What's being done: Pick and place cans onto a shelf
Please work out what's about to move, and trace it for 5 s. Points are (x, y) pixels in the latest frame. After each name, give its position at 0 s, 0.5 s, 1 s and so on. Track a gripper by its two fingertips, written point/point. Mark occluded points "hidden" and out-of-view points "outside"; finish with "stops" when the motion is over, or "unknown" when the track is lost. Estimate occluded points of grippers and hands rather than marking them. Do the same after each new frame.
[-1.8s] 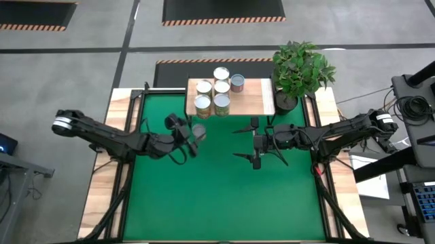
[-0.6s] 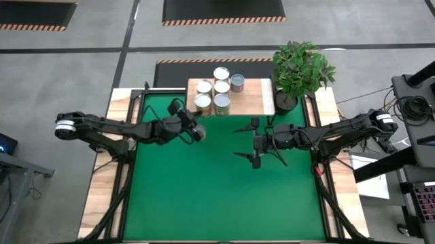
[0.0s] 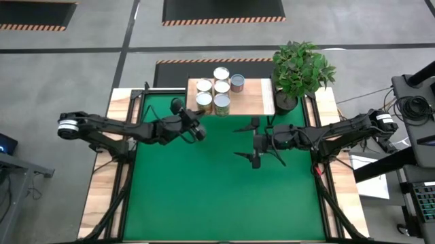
robot's left gripper: (205, 111)/(205, 111) (189, 109)/(189, 109) (183, 108)/(183, 108) stops
robot's right gripper: (233, 151)/(233, 132) (224, 139)/(225, 128) (211, 118)/(211, 118) (201, 100)/(201, 99) (201, 98)/(201, 98) (203, 100)/(203, 100) (203, 99)/(203, 99) (205, 96)/(205, 96) (225, 132)/(225, 132) (249, 121)/(249, 121) (244, 80)/(244, 80)

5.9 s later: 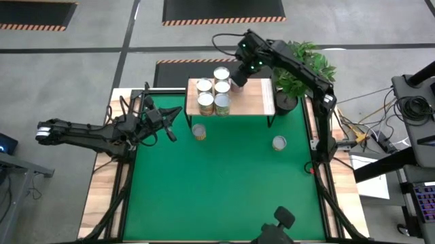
small blue-grey can: (237, 83) (237, 83) (237, 83) hidden hidden hidden hidden hidden hidden (243, 104) (243, 104)
robot's left gripper: (182, 107)/(182, 107) (182, 107)/(182, 107) (182, 107)/(182, 107) (182, 107)/(182, 107) (182, 107)/(182, 107) (182, 107)/(182, 107) (182, 107)/(182, 107) (182, 107)/(182, 107) (182, 107)/(182, 107) (182, 108)/(182, 108) (185, 117)/(185, 117)
robot's right gripper: (240, 72)/(241, 72) (239, 78)/(239, 78) (240, 81)/(240, 81) (242, 89)/(242, 89) (242, 99)/(242, 99) (243, 101)/(243, 100) (244, 101)/(244, 101) (244, 98)/(244, 98) (233, 121)/(233, 121) (241, 146)/(241, 146) (252, 148)/(252, 147)

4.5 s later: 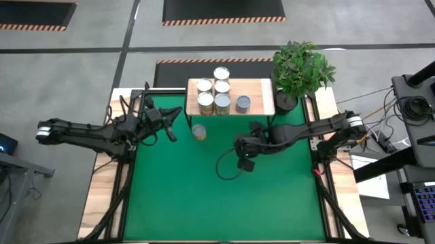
small orange-labelled can: (199, 132) (199, 132) (199, 132) (199, 132) (200, 131) (202, 128) (204, 126) (204, 127) (205, 125) (216, 121) (225, 119)
robot's left gripper: (182, 108)/(182, 108) (185, 117)/(185, 117) (197, 140)/(197, 140) (199, 143)/(201, 144) (195, 136)/(205, 143) (199, 133)/(210, 140) (203, 132)/(214, 139) (208, 126)/(209, 127) (210, 130)/(210, 130) (214, 141)/(214, 141) (210, 133)/(210, 133)
robot's right gripper: (241, 146)/(241, 146) (252, 148)/(252, 147) (245, 145)/(245, 144) (245, 145)/(245, 145) (245, 145)/(245, 145) (246, 145)/(246, 145) (246, 145)/(246, 145) (246, 145)/(246, 145) (247, 145)/(247, 145) (247, 145)/(247, 145) (240, 146)/(240, 146)

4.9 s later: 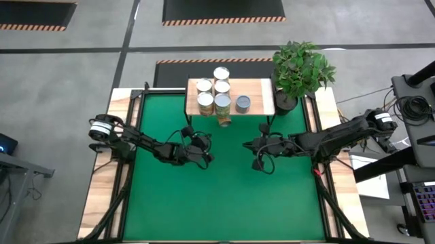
small orange-labelled can: (224, 119) (233, 117) (242, 114) (251, 112) hidden hidden hidden hidden hidden hidden hidden
robot's left gripper: (211, 135)/(211, 135) (207, 130)/(207, 130) (194, 120)/(194, 120) (188, 123)/(188, 123) (190, 125)/(190, 125) (190, 126)/(190, 126) (190, 126)/(190, 126) (203, 135)/(203, 135) (225, 140)/(225, 140) (226, 138)/(226, 138) (222, 135)/(222, 135)
robot's right gripper: (242, 145)/(242, 145) (239, 134)/(240, 134) (234, 132)/(238, 128) (238, 138)/(243, 133) (254, 139)/(254, 139) (262, 136)/(262, 135) (266, 135)/(266, 135) (267, 130)/(267, 130) (269, 127)/(269, 127) (277, 128)/(277, 128) (281, 121)/(281, 121)

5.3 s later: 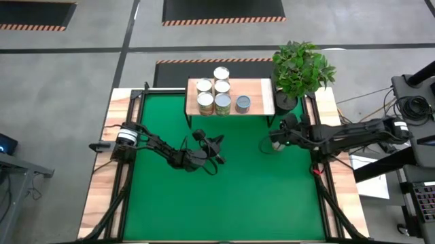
small blue-grey can: (243, 104) (240, 104) (237, 105) (234, 106) stops
wooden shelf with black frame: (230, 99) (228, 99) (225, 99) (222, 100) stops
large orange-labelled can: (206, 104) (203, 104) (200, 104) (197, 104) stops
large green-labelled can: (222, 104) (220, 104) (217, 104) (214, 105) stops
large silver-topped can: (205, 89) (202, 89) (199, 89) (196, 89) stops
large silver-topped can: (222, 91) (220, 91) (217, 91) (214, 91) stops
large silver-topped can: (222, 77) (219, 77) (216, 77) (213, 78) stops
robot's left gripper: (223, 136)/(223, 136) (223, 136)/(223, 136) (223, 136)/(223, 136) (223, 136)/(223, 136) (223, 137)/(223, 137) (227, 143)/(227, 143) (219, 145)/(219, 145) (212, 145)/(212, 145) (198, 134)/(198, 134) (204, 146)/(204, 146) (221, 147)/(221, 147)
robot's right gripper: (280, 119)/(280, 119) (272, 118)/(272, 118) (270, 117)/(270, 117) (267, 118)/(267, 118) (268, 118)/(268, 118) (267, 125)/(267, 125) (251, 138)/(251, 138) (238, 138)/(238, 138) (235, 134)/(235, 134) (243, 135)/(243, 135) (245, 129)/(245, 129)

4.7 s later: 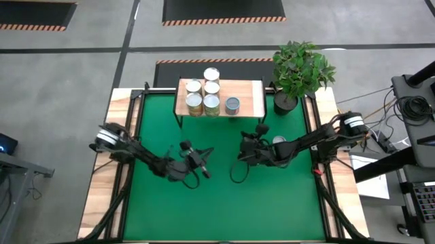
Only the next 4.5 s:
small orange-labelled can: hidden hidden hidden hidden hidden hidden hidden hidden (243, 121) (243, 131)
robot's left gripper: (212, 148)/(212, 148) (227, 142)/(227, 142) (227, 125)/(230, 127) (225, 116)/(236, 120) (227, 113)/(240, 117) (227, 110)/(240, 113) (229, 109)/(237, 111) (232, 109)/(234, 110) (236, 118)/(236, 118) (234, 142)/(234, 142)
robot's right gripper: (241, 132)/(241, 132) (248, 125)/(248, 125) (257, 116)/(257, 116) (259, 116)/(259, 116) stops

